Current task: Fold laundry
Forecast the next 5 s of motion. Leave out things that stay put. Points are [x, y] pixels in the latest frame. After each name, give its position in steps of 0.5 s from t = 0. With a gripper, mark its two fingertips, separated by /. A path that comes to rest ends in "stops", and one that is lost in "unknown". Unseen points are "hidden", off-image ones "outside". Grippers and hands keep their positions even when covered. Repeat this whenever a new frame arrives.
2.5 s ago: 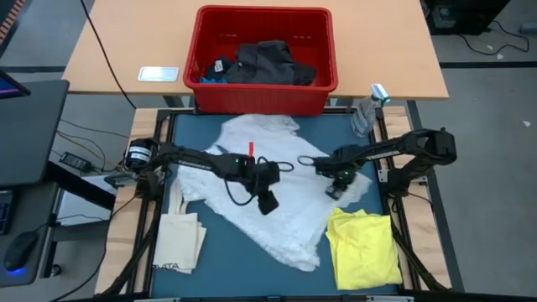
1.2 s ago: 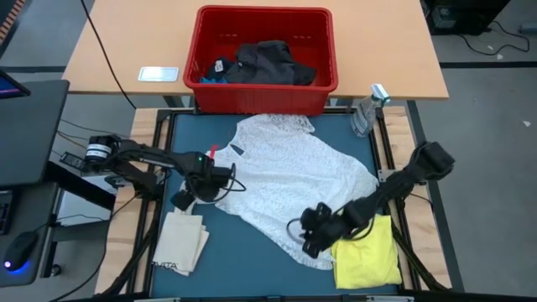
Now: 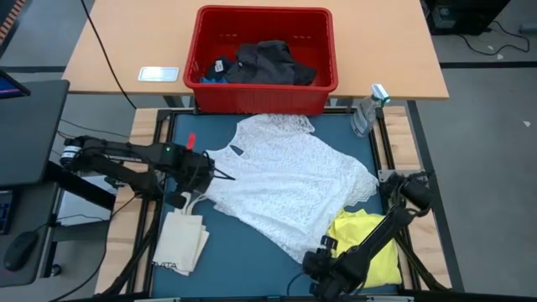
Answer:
white lace top: [287, 183] [284, 181] [281, 178] [279, 177] [278, 176] [278, 175] [282, 180] [284, 182] [274, 179] [268, 177] [268, 176]
robot's left gripper: [194, 188]/[194, 188] [186, 207]/[186, 207] [201, 193]/[201, 193] [215, 149]/[215, 149] [214, 139]/[215, 145] [232, 156]/[233, 162] [234, 164]/[234, 170] [238, 141]/[241, 146] [213, 144]/[215, 146] [200, 138]/[202, 139] [206, 137]/[209, 140]
robot's right gripper: [310, 268]/[313, 259] [315, 267]/[315, 266] [328, 236]/[328, 236] [336, 198]/[336, 198] [326, 201]/[333, 198] [304, 214]/[309, 211] [321, 250]/[324, 247] [312, 192]/[316, 191] [314, 179]/[317, 179] [309, 167]/[310, 167] [314, 209]/[314, 209]

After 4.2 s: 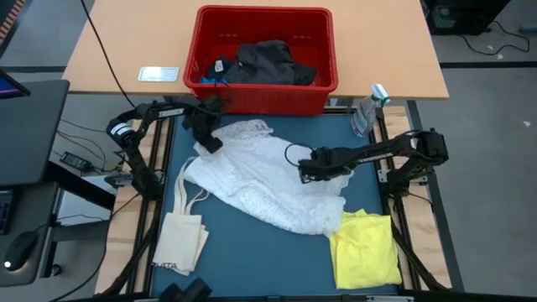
white lace top: [268, 177] [268, 176] [269, 174] [272, 168] [275, 161] [278, 159] [279, 161] stops
robot's left gripper: [204, 145]/[204, 146] [199, 133]/[201, 135] [214, 141]/[216, 143] [219, 150]/[222, 152] [240, 170]/[242, 173] [241, 175]/[242, 177] [230, 209]/[231, 211] [236, 182]/[238, 186] [250, 169]/[249, 180] [245, 174]/[245, 175] [243, 169]/[243, 169]
robot's right gripper: [319, 173]/[321, 173] [304, 188]/[305, 188] [324, 195]/[324, 195] [328, 179]/[329, 179] [337, 172]/[338, 172] [342, 176]/[342, 176] [345, 212]/[346, 212] [340, 188]/[343, 183] [337, 188]/[339, 178] [339, 183]/[341, 174] [342, 189]/[342, 180]

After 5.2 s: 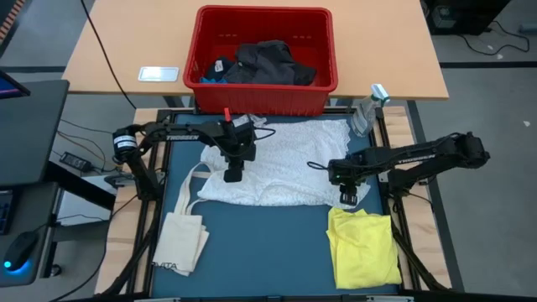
white lace top: [280, 163] [281, 163] [279, 160] [279, 158] [279, 158] [283, 169] [283, 182] [283, 187] [283, 187] [283, 187] [283, 183]
robot's left gripper: [242, 168]/[242, 168] [241, 168]/[241, 168] [231, 163]/[231, 163] [224, 152]/[225, 155] [242, 162]/[244, 167] [237, 191]/[239, 195] [234, 200]/[237, 205] [239, 154]/[242, 158] [246, 143]/[248, 145] [246, 144]/[246, 144] [247, 133]/[247, 133]
robot's right gripper: [342, 191]/[343, 183] [347, 191]/[347, 191] [342, 161]/[342, 161] [337, 155]/[341, 151] [317, 160]/[320, 158] [331, 189]/[331, 189] [331, 194]/[333, 192] [323, 161]/[329, 156] [322, 153]/[328, 149] [328, 147]/[334, 141] [327, 152]/[330, 146]

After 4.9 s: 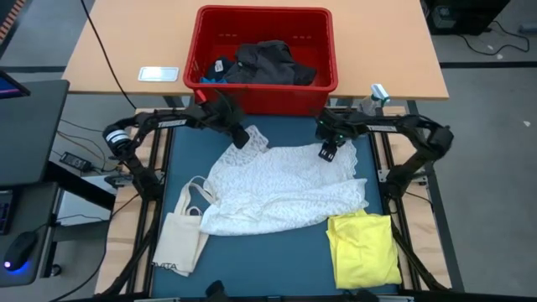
white lace top: [283, 185] [283, 172] [281, 173] [282, 174] [283, 176] [283, 177] [279, 177] [264, 177] [264, 178] [264, 191] [263, 195]
robot's left gripper: [247, 134]/[247, 134] [239, 118]/[239, 118] [237, 160]/[237, 160] [232, 184]/[232, 184] [227, 175]/[228, 176] [248, 187]/[248, 188] [242, 166]/[242, 166] [237, 147]/[237, 147] [254, 197]/[254, 198] [245, 229]/[244, 231] [250, 258]/[246, 269]
robot's right gripper: [326, 150]/[330, 143] [330, 127]/[331, 127] [338, 153]/[338, 153] [340, 178]/[345, 172] [335, 163]/[341, 158] [345, 178]/[349, 175] [316, 205]/[320, 203] [295, 220]/[297, 218] [312, 203]/[314, 199] [306, 262]/[306, 260] [312, 278]/[310, 273]

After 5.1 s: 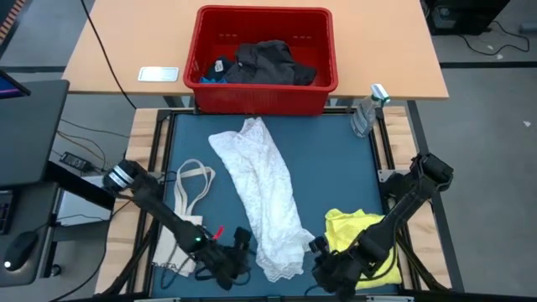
white lace top: [263, 195] [263, 195] [263, 199] [263, 207] [263, 193] stops
robot's left gripper: [258, 253]/[253, 267] [274, 238]/[269, 255] [269, 254]/[268, 258] [262, 261]/[262, 262] [248, 217]/[249, 219] [242, 203]/[248, 210] [232, 197]/[239, 204] [236, 201]/[241, 208] [250, 229]/[254, 238] [235, 246]/[241, 253] [238, 238]/[247, 247]
robot's right gripper: [315, 277]/[311, 270] [309, 253]/[299, 239] [306, 256]/[302, 249] [292, 264]/[292, 264] [282, 206]/[282, 205] [279, 197]/[283, 192] [281, 222]/[281, 214] [262, 198]/[264, 192] [266, 186]/[269, 181] [291, 231]/[293, 225] [292, 242]/[296, 232]

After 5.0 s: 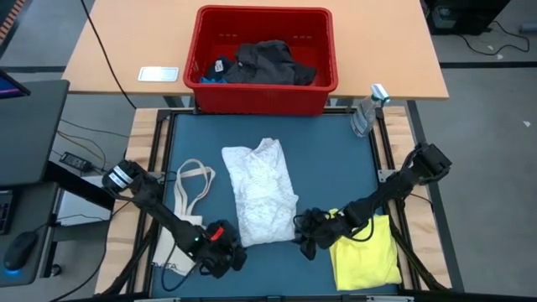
white lace top: [262, 193] [262, 193] [263, 195] [263, 209] [263, 209] [263, 210] [265, 213] [266, 204] [267, 194] stops
robot's left gripper: [238, 238]/[247, 247] [246, 235]/[249, 239] [242, 246]/[242, 246] [237, 256]/[239, 262] [243, 261]/[241, 275] [251, 253]/[249, 270] [250, 250]/[250, 256] [245, 224]/[245, 225] [247, 175]/[248, 177] [248, 165]/[253, 171] [250, 188]/[253, 192]
robot's right gripper: [292, 242]/[296, 232] [289, 242]/[290, 238] [307, 237]/[307, 236] [308, 256]/[305, 244] [305, 263]/[296, 246] [296, 259]/[288, 243] [293, 252]/[292, 247] [288, 222]/[288, 221] [291, 179]/[292, 178] [287, 167]/[291, 164] [276, 192]/[279, 188]

